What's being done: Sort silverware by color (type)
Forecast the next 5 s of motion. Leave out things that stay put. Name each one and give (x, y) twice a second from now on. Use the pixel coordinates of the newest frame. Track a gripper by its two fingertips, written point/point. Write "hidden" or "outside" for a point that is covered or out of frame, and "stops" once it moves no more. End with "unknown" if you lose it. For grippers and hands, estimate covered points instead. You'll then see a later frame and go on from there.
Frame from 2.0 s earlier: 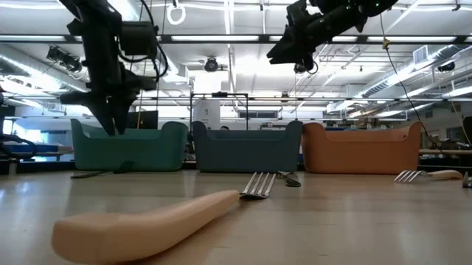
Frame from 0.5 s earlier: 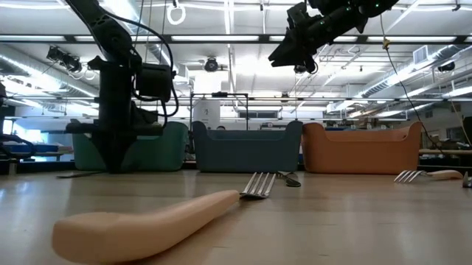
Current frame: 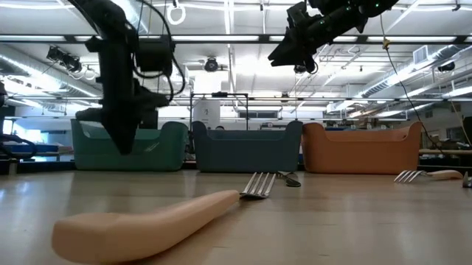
all-metal fork: (119, 153) (137, 113) (188, 78) (201, 69) (211, 64) (213, 71) (214, 67) (216, 63) (232, 64) (294, 80) (350, 98)
robot's left gripper: (125, 153)/(126, 153) (152, 113)/(153, 113) (198, 74)/(199, 73) (216, 57)/(216, 57) (217, 57)/(218, 56) (220, 63)/(221, 63) (224, 58)/(224, 57) (226, 55)/(226, 54) (225, 56)/(228, 51) (221, 43)/(225, 37) (221, 47)/(225, 40)
robot's right gripper: (269, 57)/(271, 63) (267, 52)/(269, 60) (256, 36)/(258, 46) (231, 31)/(235, 43) (227, 31)/(230, 43) (229, 41)/(234, 51) (230, 45)/(235, 55) (232, 51)/(233, 52) (240, 44)/(240, 45) (297, 61)/(298, 61) (344, 98)/(344, 98)

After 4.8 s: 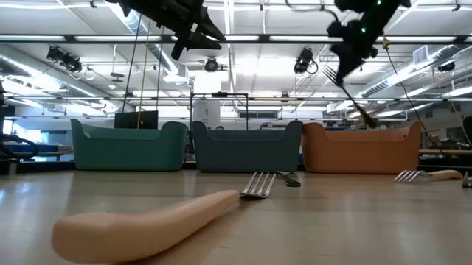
peach-handled fork: (431, 175) (431, 175) (431, 175) (431, 175) (431, 175) (431, 175) (431, 175) (430, 175) (430, 173) (428, 163) (339, 116)
robot's right gripper: (336, 81)/(336, 81) (342, 116)/(343, 115) (363, 97)/(363, 97) (425, 99)/(418, 104) (419, 140)/(410, 142) (438, 159)/(423, 161) (436, 167)/(419, 167) (417, 166)/(402, 167) (433, 176)/(415, 176) (409, 175)/(407, 175) (324, 100)/(323, 100)

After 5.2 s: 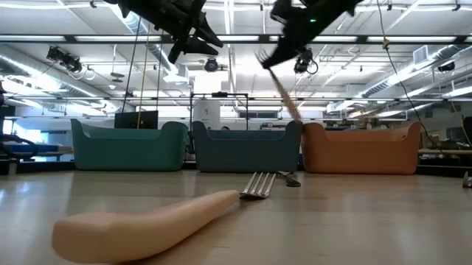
peach-handled fork: (280, 88) (263, 109) hidden hidden hidden hidden hidden hidden hidden hidden hidden
robot's left gripper: (218, 52)/(222, 46) (217, 54)/(221, 48) (216, 55)/(221, 49) (215, 58)/(219, 52) (211, 64)/(215, 58) (211, 64)/(215, 59) (212, 62)/(216, 58) stops
robot's right gripper: (264, 67)/(264, 67) (250, 92)/(250, 92) (253, 104)/(255, 103) (255, 89)/(258, 88) (286, 58)/(289, 59) (389, 69)/(391, 75) (452, 103)/(465, 102) (438, 138)/(457, 137) (459, 153)/outside (469, 179)/outside (470, 194)/outside

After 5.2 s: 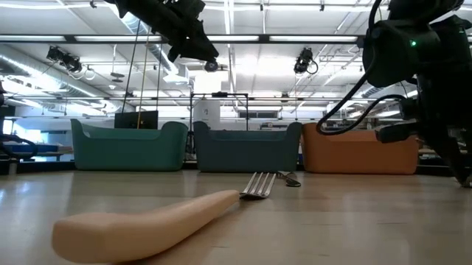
white-handled fork: (470, 180) (435, 158) (400, 135) (306, 54) (259, 16) (254, 13) (254, 19) (257, 18) (254, 24) (250, 26) (246, 27)
robot's left gripper: (214, 60)/(217, 55) (214, 60)/(217, 55) (214, 59)/(218, 55) (226, 38)/(228, 31) (235, 13)/(237, 3) (251, 12)/(252, 1) (251, 21)/(252, 11) (251, 22)/(251, 12) (252, 24)/(253, 14) (253, 25)/(253, 15) (253, 27)/(254, 18)
robot's right gripper: (468, 194)/outside (465, 186)/(467, 186) (411, 132)/(412, 132) (289, 44)/(290, 45) (258, 13)/(258, 13) (256, 16)/(256, 16) (253, 22)/(253, 22) (257, 21)/(257, 21) (255, 24)/(255, 24) (251, 27)/(251, 27) (246, 22)/(246, 22)

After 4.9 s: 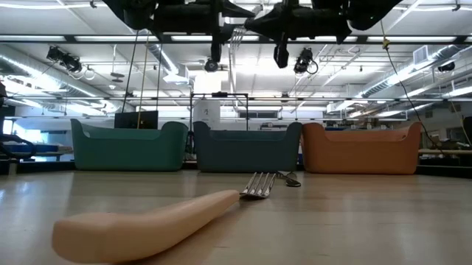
white-handled fork: (246, 26) (245, 28) (200, 56) (154, 102) hidden hidden hidden hidden hidden hidden hidden
robot's left gripper: (254, 26)/(254, 16) (253, 25)/(254, 22) (218, 48)/(219, 45) (149, 105)/(150, 104) (146, 121)/(150, 120) (145, 115)/(149, 111) (140, 114)/(142, 108) (176, 97)/(177, 91) (183, 93)/(183, 87) (184, 93)/(184, 86) (187, 91)/(188, 84)
robot's right gripper: (246, 25)/(246, 25) (246, 25)/(246, 28) (256, 34)/(256, 44) (257, 34)/(258, 43) (257, 33)/(257, 42) (254, 28)/(255, 38) (272, 77)/(278, 85) (270, 100)/(278, 107) (273, 142)/(284, 148) (279, 174)/(291, 178) (294, 184)/(303, 187)

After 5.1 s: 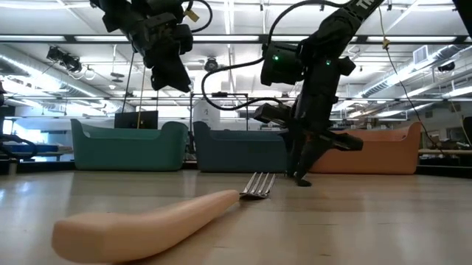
all-metal fork: (297, 180) (310, 180) (332, 179) (325, 126) (344, 93) (367, 111) hidden hidden hidden hidden hidden
robot's left gripper: (188, 91)/(188, 84) (190, 89)/(191, 82) (190, 89)/(190, 83) (190, 89)/(191, 83) (201, 76)/(203, 68) (212, 53)/(212, 42) (214, 63)/(217, 50) (208, 71)/(213, 53) (188, 70)/(193, 50) (202, 124)/(209, 103) (220, 105)/(227, 79)
robot's right gripper: (298, 186)/(306, 188) (305, 188)/(311, 189) (312, 177)/(313, 177) (301, 109)/(302, 110) (335, 87)/(335, 87) (355, 113)/(356, 113) (360, 116)/(361, 114) (367, 100)/(369, 99) (360, 96)/(365, 98) (343, 75)/(348, 81) (307, 23)/(309, 35)

